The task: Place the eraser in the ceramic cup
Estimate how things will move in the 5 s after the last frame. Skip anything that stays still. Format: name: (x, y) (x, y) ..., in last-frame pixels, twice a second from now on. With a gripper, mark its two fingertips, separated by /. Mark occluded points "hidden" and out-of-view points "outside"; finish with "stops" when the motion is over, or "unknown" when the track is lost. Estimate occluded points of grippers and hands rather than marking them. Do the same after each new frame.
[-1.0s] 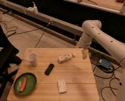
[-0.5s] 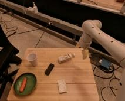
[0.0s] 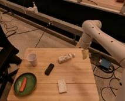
robot's right gripper: (84, 60)/(77, 49) (84, 60)/(77, 49) (84, 60)/(77, 49) (82, 60)/(74, 50) (68, 61)/(59, 52) (59, 61)/(52, 51) (60, 62)/(52, 52) (58, 66)/(50, 57) (54, 71)/(46, 62) (52, 73)/(44, 65) (52, 73)/(44, 66)

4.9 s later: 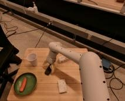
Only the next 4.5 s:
black eraser: (49, 69) (49, 65) (49, 60) (49, 53) (45, 45) (37, 46) (32, 51) (30, 54) (31, 56) (31, 55)
robot's right gripper: (52, 73)/(44, 66) (50, 71)/(46, 68) (49, 64)/(49, 63) (50, 54)/(50, 53) (46, 46)/(46, 45) (38, 47)/(37, 47) (33, 52)/(32, 51) (31, 56)/(31, 55) (34, 60)/(28, 55) (35, 60)/(28, 53)

